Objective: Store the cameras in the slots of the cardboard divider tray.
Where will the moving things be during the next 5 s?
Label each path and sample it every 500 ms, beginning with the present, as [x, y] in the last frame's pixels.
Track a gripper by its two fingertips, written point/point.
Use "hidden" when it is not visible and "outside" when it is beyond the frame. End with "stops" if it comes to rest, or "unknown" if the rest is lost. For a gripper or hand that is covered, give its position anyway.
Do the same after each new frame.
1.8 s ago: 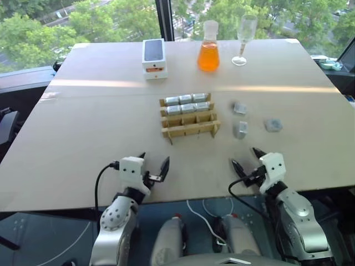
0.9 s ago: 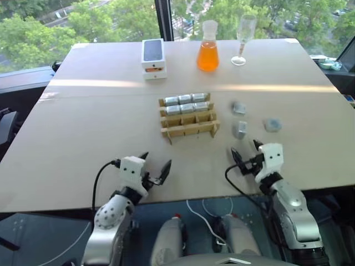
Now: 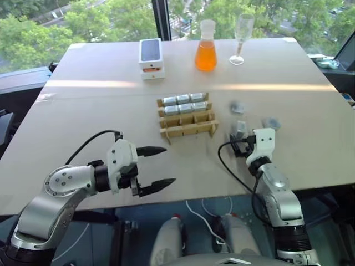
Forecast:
small silver camera: [241, 129] [240, 126] [194, 119] [172, 119] [168, 121] [167, 122] [170, 123] stops
left gripper: [167, 149]/[176, 178] [168, 147]/[179, 175] [150, 142]/[168, 163] [142, 142]/[165, 157] [141, 142]/[166, 156] [140, 142]/[165, 156] [139, 142]/[164, 156] [140, 140]/[165, 154] [148, 136]/[171, 152] [169, 135]/[188, 155] [181, 136]/[196, 157]
right gripper: [230, 134]/[251, 130] [236, 130]/[246, 128] [195, 123]/[200, 115] [176, 124]/[179, 113] [172, 126]/[175, 115] [171, 127]/[174, 116] [173, 133]/[170, 115] [174, 131]/[170, 108] [200, 116]/[202, 96] [245, 116]/[259, 106] [260, 124]/[279, 119]

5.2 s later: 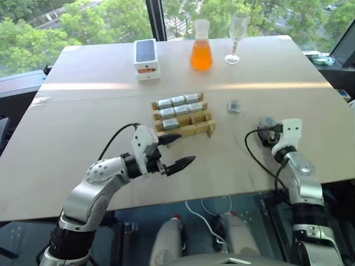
small silver camera: [268, 123] [268, 122] [224, 129] [205, 131] [202, 128] [196, 118] [185, 112] [187, 117] [187, 118] [186, 122] [184, 122]
left gripper: [181, 135]/[196, 156] [177, 132]/[192, 153] [193, 115]/[201, 136] [203, 113]/[206, 131] [201, 116]/[203, 127] [194, 110]/[197, 119] [184, 104]/[187, 113] [186, 108]/[189, 116] [187, 109]/[190, 119] [187, 115]/[190, 130] [183, 89]/[192, 111]
right gripper: [258, 125]/[276, 122] [261, 123]/[275, 120] [217, 123]/[226, 133] [199, 121]/[206, 137] [204, 120]/[207, 140] [218, 115]/[211, 144] [239, 137]/[226, 160] [247, 147]/[231, 166] [246, 145]/[230, 165] [247, 142]/[230, 163] [247, 122]/[227, 136]

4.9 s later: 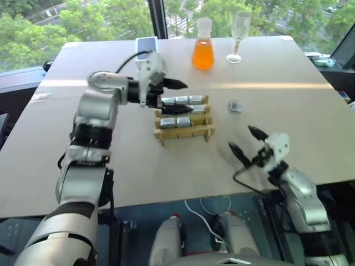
small silver camera: [236, 107] [236, 107] [232, 108] [236, 108] [210, 119] [199, 135] [197, 132] [198, 135] [202, 122] [201, 120] [199, 118]
left gripper: [188, 86]/[194, 109] [165, 99]/[184, 117] [168, 121]/[185, 144] [164, 113]/[179, 134] [180, 104]/[187, 125] [192, 113]/[192, 134] [194, 121]/[193, 142] [194, 127]/[195, 136] [198, 115]/[200, 124] [197, 113]/[198, 122] [197, 111]/[197, 120]
right gripper: [248, 126]/[228, 142] [242, 107]/[223, 112] [238, 106]/[225, 109] [243, 105]/[230, 113] [210, 111]/[209, 128] [195, 129]/[203, 143] [193, 126]/[202, 140] [194, 127]/[202, 142] [215, 112]/[210, 141] [229, 126]/[218, 150] [243, 140]/[226, 160]

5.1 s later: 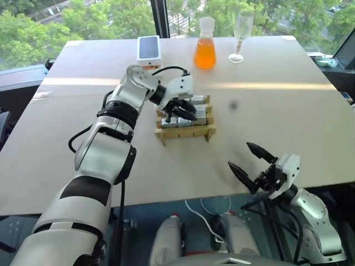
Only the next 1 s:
left gripper: [196, 110]/[197, 119] [197, 113]/[198, 122] [188, 84]/[193, 100]

